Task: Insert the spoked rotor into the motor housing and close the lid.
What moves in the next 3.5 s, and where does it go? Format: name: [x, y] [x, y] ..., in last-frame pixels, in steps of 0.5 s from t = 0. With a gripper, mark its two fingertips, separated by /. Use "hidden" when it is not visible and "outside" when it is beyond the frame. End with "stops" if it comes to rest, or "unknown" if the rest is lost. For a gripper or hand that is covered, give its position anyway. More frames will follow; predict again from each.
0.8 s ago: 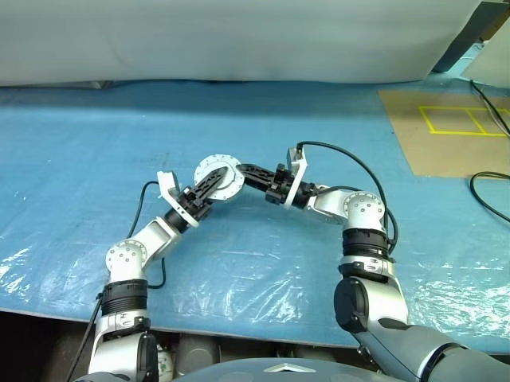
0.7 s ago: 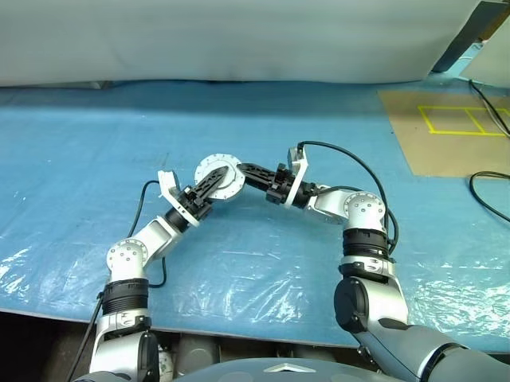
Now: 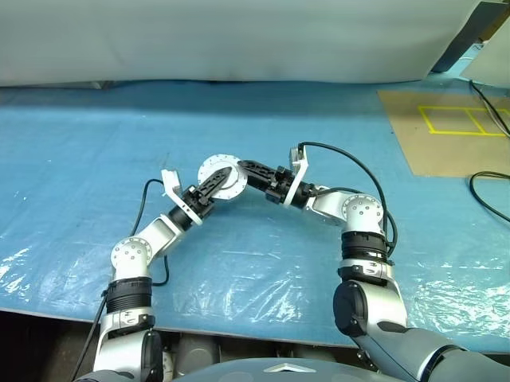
round silver motor housing: [222, 177] [162, 160] [127, 168] [113, 180] [91, 188] [95, 186] [99, 185] [100, 184]
left gripper: [231, 167]/[227, 182] [168, 150]/[167, 165] [133, 157]/[132, 171] [126, 166]/[122, 180] [51, 200]/[25, 221] [123, 193]/[101, 202] [194, 187]/[176, 183] [223, 184]/[206, 176]
right gripper: [237, 162]/[238, 176] [239, 168]/[243, 180] [237, 175]/[244, 185] [236, 180]/[242, 190] [233, 188]/[239, 195] [250, 186]/[261, 187] [267, 185]/[282, 179] [275, 181]/[292, 172]

